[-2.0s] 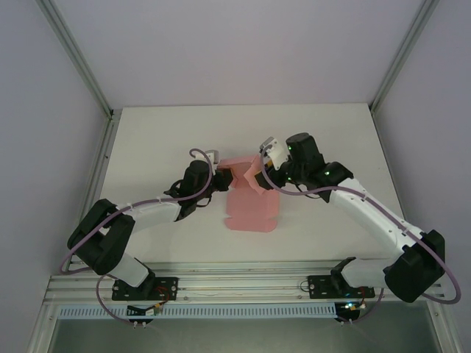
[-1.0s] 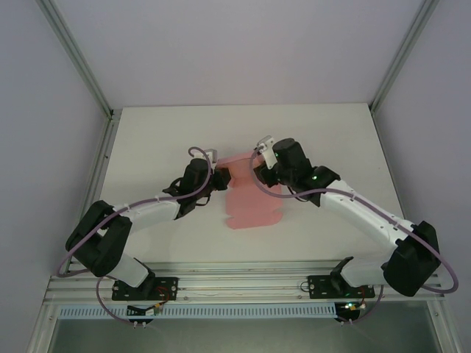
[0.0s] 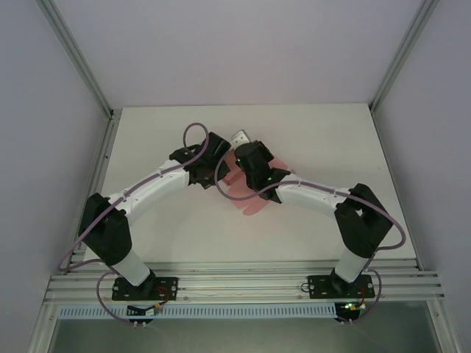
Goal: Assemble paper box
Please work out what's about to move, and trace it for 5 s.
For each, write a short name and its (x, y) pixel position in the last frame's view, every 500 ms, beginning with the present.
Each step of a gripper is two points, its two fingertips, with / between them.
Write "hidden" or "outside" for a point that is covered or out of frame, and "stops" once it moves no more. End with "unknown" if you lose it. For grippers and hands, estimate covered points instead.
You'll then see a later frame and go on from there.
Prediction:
pink paper box: (254, 180) (253, 183) (249, 190) (236, 204) (226, 213) (229, 210) (230, 209) (230, 209) (226, 199) (226, 183) (249, 169)
robot's left gripper: (220, 171)/(221, 170) (218, 175)/(219, 175) (218, 174)/(219, 174) (221, 181)/(222, 181) (230, 188)/(230, 189) (239, 180)/(241, 193) (226, 133)/(248, 152) (150, 173)/(176, 164) (142, 174)/(168, 163) (138, 173)/(164, 161) (153, 169)/(177, 160)
robot's right gripper: (258, 141)/(258, 141) (254, 147)/(257, 145) (252, 155)/(275, 143) (286, 156)/(313, 156) (289, 168)/(315, 171) (290, 171)/(315, 174) (288, 177)/(313, 176) (235, 194)/(243, 173) (239, 191)/(240, 186) (250, 177)/(251, 177) (266, 191)/(268, 191)

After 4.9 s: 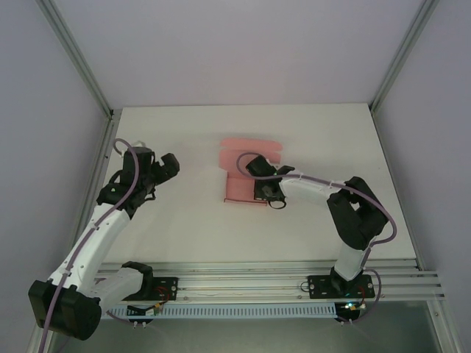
pink paper box: (249, 169) (248, 170) (246, 171) (245, 171) (244, 169) (243, 167) (243, 167) (241, 174) (237, 183) (234, 188) (233, 192)
robot's left gripper: (143, 169)/(169, 158) (173, 166)/(196, 163) (194, 151)/(214, 155) (216, 151)/(224, 156) (224, 165)/(225, 166) (223, 153)/(223, 153) (224, 150)/(225, 150) (223, 163)/(223, 163) (215, 171)/(227, 172) (194, 178)/(218, 175) (192, 180)/(216, 171)
robot's right gripper: (266, 189)/(267, 189) (264, 190)/(268, 190) (261, 168)/(282, 166) (267, 151)/(278, 146) (269, 158)/(270, 158) (266, 154)/(266, 154) (266, 148)/(266, 148) (263, 165)/(263, 165) (262, 171)/(263, 171) (256, 179)/(257, 179) (254, 184)/(257, 183)

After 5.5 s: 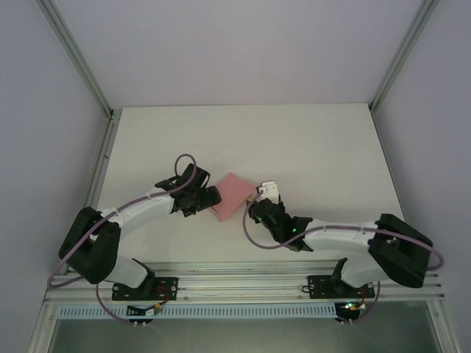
pink paper box: (231, 196) (232, 197) (233, 198) (233, 197) (234, 200) (236, 209) (236, 210) (236, 208) (238, 208) (243, 200) (247, 190)
robot's left gripper: (197, 203)/(216, 196) (202, 204)/(219, 199) (198, 198)/(220, 192) (200, 206)/(216, 198) (206, 201)/(214, 195) (213, 196)/(216, 193) (215, 198)/(217, 196) (214, 198)/(215, 197) (214, 199)/(216, 198) (210, 168)/(229, 177) (232, 175)/(242, 201)
robot's right gripper: (253, 196)/(268, 193) (254, 203)/(279, 195) (236, 170)/(258, 164) (234, 177)/(252, 172) (234, 181)/(252, 179) (238, 187)/(256, 187) (249, 189)/(268, 193) (248, 200)/(265, 208) (240, 195)/(248, 199) (249, 188)/(255, 194) (255, 180)/(259, 190)

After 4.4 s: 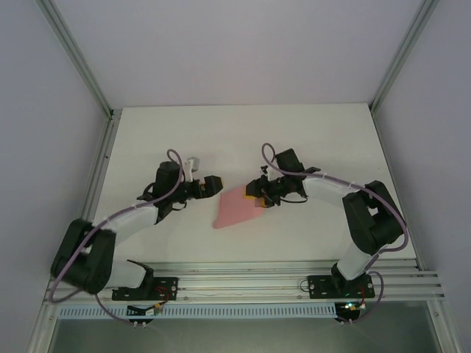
pink paper box: (240, 206) (247, 191) (247, 187) (247, 186) (247, 188) stops
robot's left gripper: (207, 181)/(223, 180) (229, 172)/(242, 198) (237, 181)/(241, 196) (236, 182)/(239, 192) (240, 189)/(240, 198) (240, 185)/(239, 198) (238, 177)/(237, 200) (221, 147)/(234, 172) (212, 169)/(226, 182) (217, 176)/(224, 183) (221, 180)/(221, 180)
robot's right gripper: (245, 194)/(251, 198) (255, 180)/(260, 190) (255, 178)/(258, 189) (265, 171)/(274, 196) (293, 164)/(311, 173) (288, 172)/(306, 178) (288, 175)/(307, 179) (273, 169)/(289, 161) (270, 178)/(277, 171) (271, 177)/(274, 174) (270, 176)/(270, 176)

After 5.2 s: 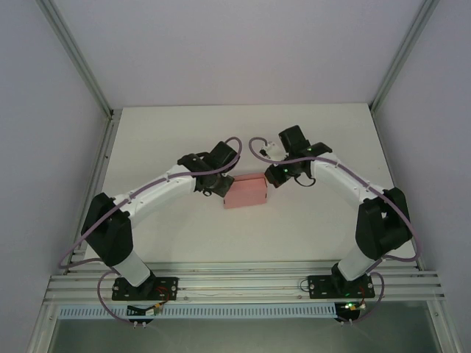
pink paper box: (245, 190) (242, 190) (239, 190) (239, 188) (237, 191) (236, 196) (235, 199) (233, 200) stops
robot's left gripper: (222, 179)/(222, 179) (220, 178)/(220, 178) (219, 175)/(219, 175) (217, 176)/(217, 176) (215, 178)/(215, 178) (214, 186)/(214, 186) (214, 189)/(215, 189) (207, 178)/(227, 178) (196, 191)/(213, 186) (203, 191)/(214, 186) (204, 191)/(213, 188)
robot's right gripper: (268, 175)/(268, 175) (264, 176)/(264, 176) (262, 178)/(262, 178) (260, 174)/(260, 174) (257, 175)/(257, 175) (257, 184)/(257, 184) (258, 188)/(258, 188) (253, 189)/(253, 189) (252, 188)/(252, 188) (249, 191)/(254, 190) (243, 190)/(255, 189)

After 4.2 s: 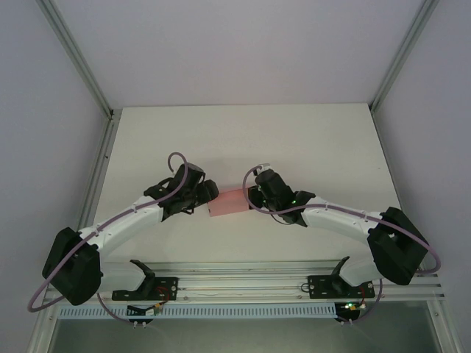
robot's left gripper: (198, 192)/(213, 187) (205, 190)/(214, 186) (204, 191)/(213, 188) (206, 191)/(213, 188) (205, 193)/(209, 191) (205, 188)/(207, 187) (205, 188)/(207, 188) (197, 191)/(218, 190) (178, 169)/(205, 165) (150, 194)/(176, 184) (149, 195)/(174, 186)
robot's right gripper: (252, 188)/(252, 188) (248, 192)/(254, 191) (244, 187)/(257, 186) (251, 189)/(257, 190) (250, 192)/(254, 192) (249, 190)/(252, 190) (249, 188)/(253, 187) (248, 186)/(257, 186) (230, 174)/(253, 164) (227, 203)/(227, 177) (228, 195)/(226, 186)

